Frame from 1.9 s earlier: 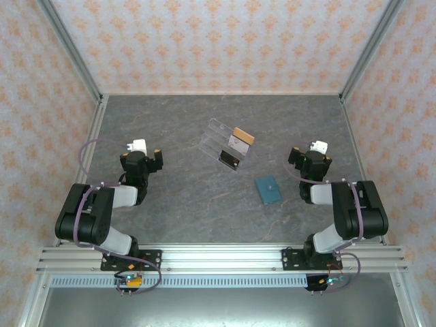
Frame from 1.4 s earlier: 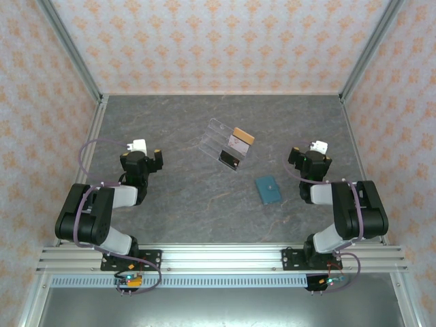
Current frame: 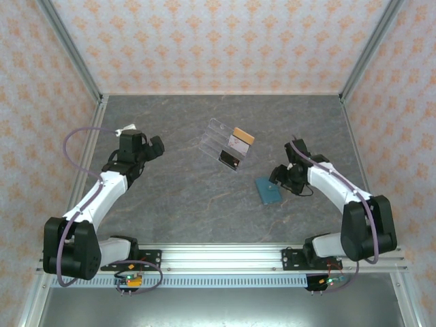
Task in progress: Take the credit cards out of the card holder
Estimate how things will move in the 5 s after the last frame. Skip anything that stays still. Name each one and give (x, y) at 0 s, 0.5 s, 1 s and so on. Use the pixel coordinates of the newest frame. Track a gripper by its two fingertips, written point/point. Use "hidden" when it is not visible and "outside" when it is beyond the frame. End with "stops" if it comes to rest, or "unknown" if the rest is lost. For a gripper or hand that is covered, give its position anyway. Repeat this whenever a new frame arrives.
teal card holder: (268, 189) (254, 190) (232, 191) (225, 191) (226, 190) (227, 189) (227, 189) (226, 186) (225, 186) stops
robot's left gripper: (133, 151)/(156, 142) (149, 156)/(170, 147) (171, 178)/(190, 169) (201, 193)/(212, 185) (209, 192)/(216, 187) (214, 191)/(220, 187) (218, 190)/(221, 187) (219, 184)/(219, 184) (219, 184)/(219, 184) (218, 185)/(218, 185) (216, 186)/(216, 186)
robot's right gripper: (274, 181)/(287, 188) (261, 190)/(271, 194) (224, 189)/(235, 190) (229, 183)/(238, 184) (233, 189)/(240, 190) (232, 189)/(239, 190) (233, 189)/(239, 190) (228, 184)/(238, 187) (224, 182)/(231, 184) (224, 184)/(230, 185) (237, 185)/(241, 186)

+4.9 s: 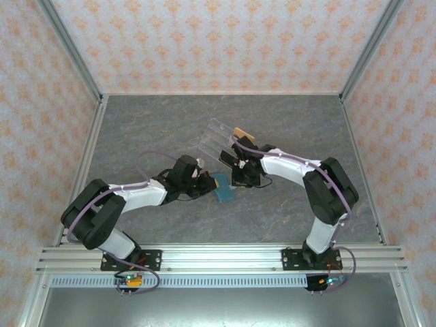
teal card holder: (223, 187) (222, 187) (217, 191) (203, 187) (200, 185) (205, 185) (210, 185) stops
robot's left gripper: (216, 186)/(216, 186) (215, 186)/(217, 185) (191, 181)/(207, 172) (157, 175)/(175, 161) (157, 177)/(175, 165) (188, 176)/(195, 173) (213, 175)/(215, 174) (218, 181)/(218, 181) (218, 183)/(218, 183) (214, 180)/(217, 179) (194, 181)/(204, 177)
robot's right gripper: (236, 185)/(239, 185) (232, 185)/(238, 185) (230, 182)/(231, 182) (205, 172)/(205, 172) (206, 171)/(206, 171) (228, 178)/(229, 178) (238, 180)/(239, 180) (235, 172)/(241, 172) (229, 176)/(233, 177) (229, 184)/(231, 184) (229, 185)/(232, 186)

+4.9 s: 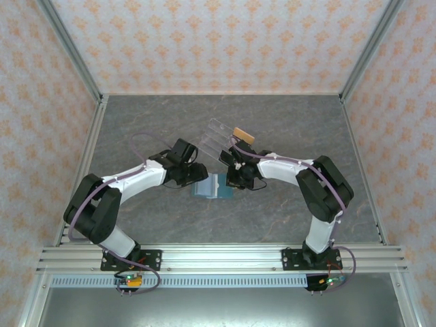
robot's left gripper: (195, 180)/(205, 176) (196, 181)/(204, 178) (197, 183)/(205, 181) (200, 185)/(205, 183) (210, 180)/(215, 178) (216, 182)/(224, 178) (213, 182)/(217, 180) (209, 183)/(213, 182) (208, 185)/(212, 183) (209, 183)/(213, 182) (211, 182)/(214, 181)
robot's right gripper: (229, 185)/(232, 186) (229, 185)/(232, 186) (229, 185)/(232, 186) (229, 185)/(232, 186) (229, 185)/(232, 185) (234, 179)/(237, 180) (227, 174)/(230, 175) (225, 184)/(229, 184) stops

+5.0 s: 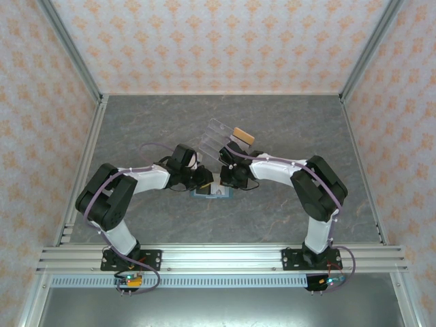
white credit card: (217, 185) (217, 185) (214, 185) (213, 185) (213, 185) (207, 172) (201, 159) (206, 144) (209, 139) (217, 134) (236, 140)
robot's left gripper: (211, 182)/(214, 181) (211, 183)/(211, 183) (206, 182)/(206, 182) (205, 182)/(206, 182) (208, 182)/(209, 181) (202, 180)/(202, 180) (194, 163)/(194, 163) (200, 141)/(200, 141) (203, 139)/(203, 139) (187, 151)/(199, 140) (161, 160)/(182, 148)
robot's right gripper: (224, 184)/(227, 184) (225, 184)/(227, 184) (226, 182)/(228, 183) (219, 184)/(223, 185) (219, 185)/(221, 186) (220, 185)/(223, 185) (212, 156)/(222, 162) (214, 138)/(220, 147) (213, 137)/(215, 140) (222, 133)/(222, 133) (237, 133)/(237, 133)

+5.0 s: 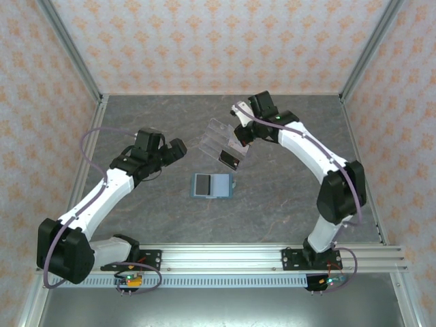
robot's left gripper: (161, 160)/(181, 148) (162, 162)/(183, 151) (162, 162)/(183, 151) (163, 163)/(184, 152) (167, 166)/(188, 155) (184, 175)/(196, 169) (194, 182)/(200, 180) (196, 182)/(199, 181) stops
robot's right gripper: (237, 134)/(237, 134) (239, 138)/(239, 138) (238, 140)/(241, 137) (235, 134)/(245, 128) (218, 164)/(229, 163) (218, 175)/(228, 177) (221, 177)/(231, 178) (223, 178)/(226, 179) (222, 176)/(229, 177) (210, 173)/(216, 174) (210, 179)/(213, 180)

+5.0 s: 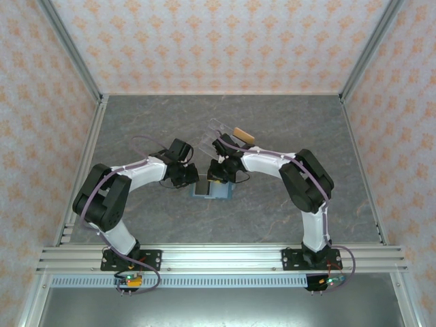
black credit card: (203, 185) (203, 185) (203, 185) (209, 184) (208, 183) (209, 181) (210, 179) (212, 176) (219, 151) (213, 142) (214, 140)
robot's left gripper: (195, 181)/(197, 180) (195, 181)/(197, 180) (194, 181)/(196, 180) (193, 180)/(197, 178) (198, 180)/(200, 179) (199, 180)/(200, 180) (199, 180)/(200, 180) (199, 179)/(204, 177) (197, 158)/(206, 151) (210, 143)/(213, 139) (212, 138)/(212, 138)
robot's right gripper: (210, 179)/(213, 180) (209, 180)/(212, 181) (211, 180)/(211, 180) (217, 178)/(217, 178) (215, 177)/(215, 177) (210, 176)/(213, 178) (211, 175)/(211, 175) (219, 167)/(219, 167) (225, 144)/(225, 144) (220, 137)/(220, 137) (219, 131)/(220, 135)

